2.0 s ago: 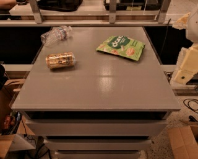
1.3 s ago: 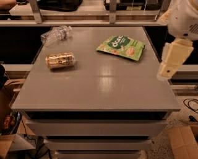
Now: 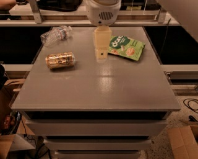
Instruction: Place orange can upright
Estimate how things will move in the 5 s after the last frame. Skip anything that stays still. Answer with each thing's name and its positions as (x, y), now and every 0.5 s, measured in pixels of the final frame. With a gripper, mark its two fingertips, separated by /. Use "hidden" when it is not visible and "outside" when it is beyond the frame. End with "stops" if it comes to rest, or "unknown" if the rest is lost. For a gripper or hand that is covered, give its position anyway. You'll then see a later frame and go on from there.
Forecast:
orange can: (61, 60) (61, 60) (61, 60) (61, 60) (61, 60) (61, 60) (61, 60) (61, 61) (63, 61) (63, 57) (64, 52)
robot gripper: (101, 61)/(100, 16) (95, 61)/(94, 17) (82, 63)/(83, 19) (69, 66)/(71, 24) (58, 70)/(60, 30) (54, 73)/(57, 35) (49, 77)/(53, 40) (51, 76)/(54, 46) (54, 71)/(55, 56) (53, 65)/(55, 51) (53, 59)/(54, 46)

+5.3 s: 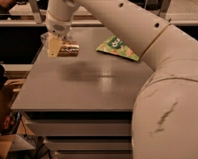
orange can: (64, 48) (59, 47) (54, 45) (49, 45) (44, 50) (40, 53) (37, 54) (36, 54) (34, 57) (34, 60) (35, 62)
robot gripper: (52, 55)/(54, 43) (46, 51)/(49, 39) (40, 47)/(44, 35) (34, 45)/(38, 34) (28, 48)/(33, 37) (22, 50)/(28, 39) (21, 50)/(26, 40) (19, 51)/(25, 40) (19, 53)/(24, 43) (20, 57)/(25, 46) (21, 59)/(27, 48)

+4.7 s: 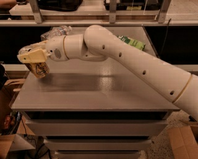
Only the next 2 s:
orange can: (34, 61) (35, 63) (36, 64) (38, 63) (40, 63)
robot gripper: (20, 58)/(26, 47) (21, 59)/(27, 48) (23, 60)/(28, 49) (24, 61)/(32, 47) (23, 68)/(40, 43)

